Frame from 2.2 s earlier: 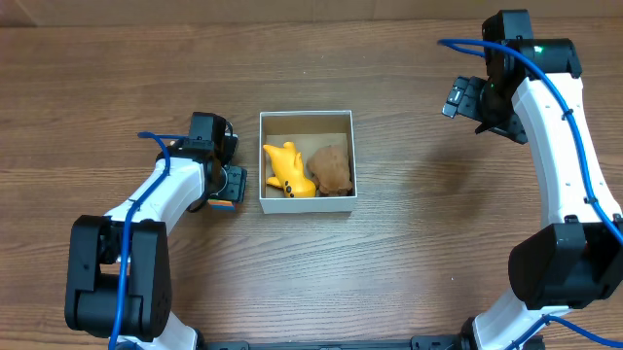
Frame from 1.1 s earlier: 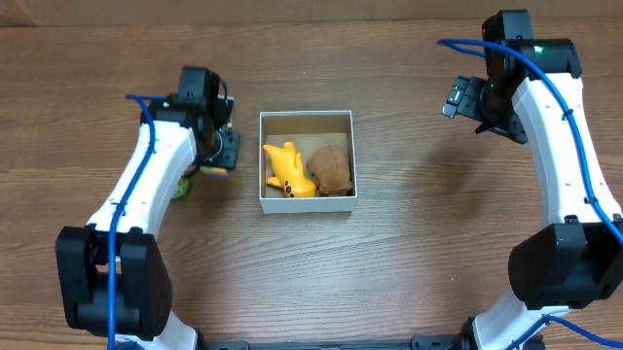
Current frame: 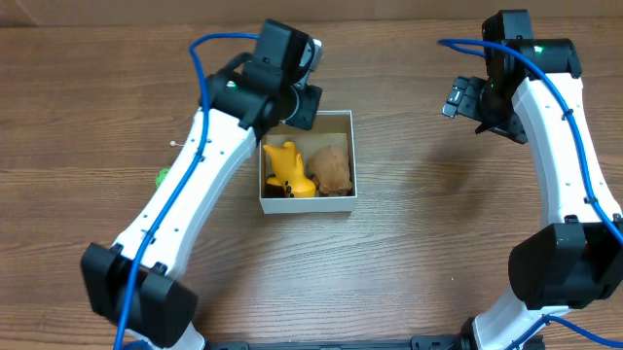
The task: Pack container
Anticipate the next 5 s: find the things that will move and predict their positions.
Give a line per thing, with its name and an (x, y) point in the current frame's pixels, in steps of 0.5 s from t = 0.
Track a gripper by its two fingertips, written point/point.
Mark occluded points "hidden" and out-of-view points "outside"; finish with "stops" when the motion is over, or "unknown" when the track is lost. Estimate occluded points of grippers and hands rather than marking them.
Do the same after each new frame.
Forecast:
green patterned ball: (172, 183) (172, 183) (172, 183) (172, 183) (172, 183) (172, 183) (172, 183) (172, 183) (172, 176) (172, 164) (243, 135)
left gripper: (274, 115)/(304, 124) (293, 136)/(319, 145) (289, 137)/(323, 148) (234, 141)/(273, 146) (177, 159)/(217, 155) (158, 176)/(197, 166) (157, 188)/(198, 174) (158, 187)/(200, 174) (157, 178)/(195, 168) (154, 166)/(188, 159) (222, 133)/(258, 136)

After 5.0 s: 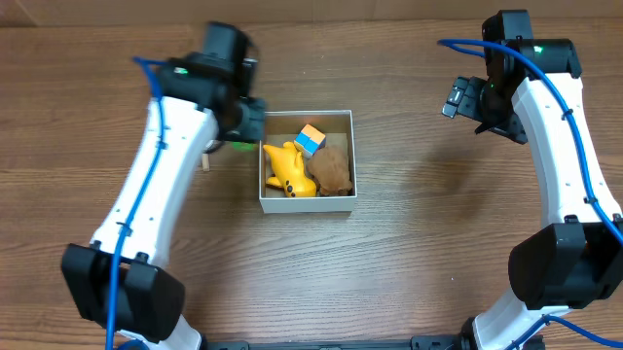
multicolored puzzle cube: (310, 140) (310, 140) (310, 140) (310, 140) (310, 140) (307, 143) (295, 155) stops
green patterned ball: (243, 135) (285, 163) (280, 178) (279, 176) (278, 174) (277, 178) (270, 194) stops
white cardboard box: (308, 161) (308, 161) (308, 161) (308, 161) (308, 161) (305, 164) (297, 176) stops
yellow rubber animal toy: (289, 172) (289, 172) (291, 174) (291, 174) (291, 174) (290, 177) (284, 189) stops
brown plush animal: (330, 170) (330, 170) (330, 170) (330, 170) (330, 170) (328, 172) (320, 181) stops
left gripper: (222, 133)/(258, 136) (269, 159)/(303, 167) (264, 175)/(301, 184) (262, 168)/(304, 178) (265, 153)/(304, 163) (267, 156)/(301, 166) (268, 165)/(296, 176) (252, 153)/(280, 160) (190, 133)/(219, 132) (181, 129)/(208, 131) (183, 149)/(217, 143)

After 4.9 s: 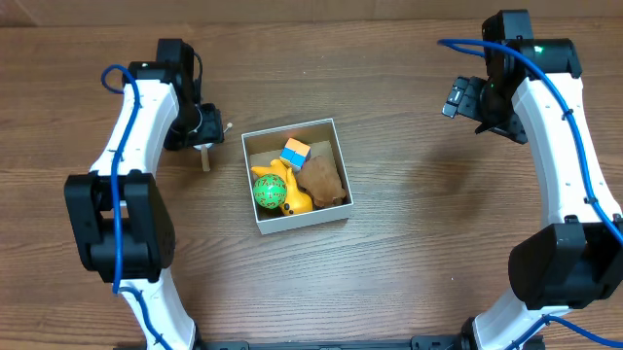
white rattle drum with wooden handle: (202, 144) (202, 144) (203, 144) (204, 146) hidden hidden hidden hidden (315, 143) stops
left gripper: (181, 145)/(216, 139) (190, 165)/(222, 157) (199, 158)/(214, 154) (201, 159)/(213, 156) (231, 148)/(243, 145) (261, 137)/(273, 135) (285, 139)/(297, 138) (305, 150)/(317, 150) (247, 112)/(284, 107) (179, 100)/(220, 90) (164, 99)/(206, 88)

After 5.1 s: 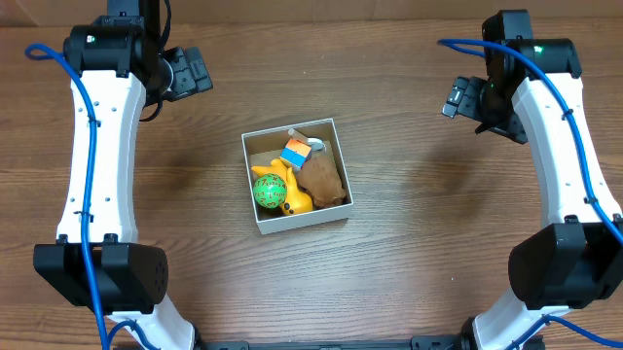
right gripper: (452, 114)/(506, 135) (452, 114)/(506, 135) (485, 111)/(553, 142) outside (541, 167)/(596, 178) (488, 176)/(534, 186) (480, 180)/(525, 190) (467, 183)/(511, 192) (457, 187)/(504, 193) (447, 192)/(496, 194) (447, 192)/(496, 194)

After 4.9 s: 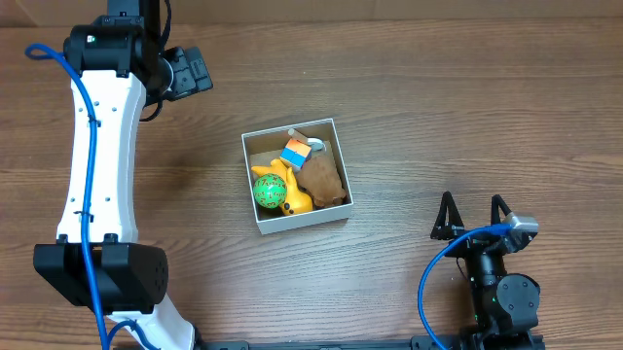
left gripper: (164, 99)/(205, 88) (161, 98)/(205, 86) (56, 131)/(142, 107) outside (82, 266)/(152, 257) (138, 196)/(198, 194) (155, 194)/(209, 193) (156, 198)/(209, 194) (152, 199)/(211, 196) (156, 202)/(214, 201) (159, 204)/(216, 204)

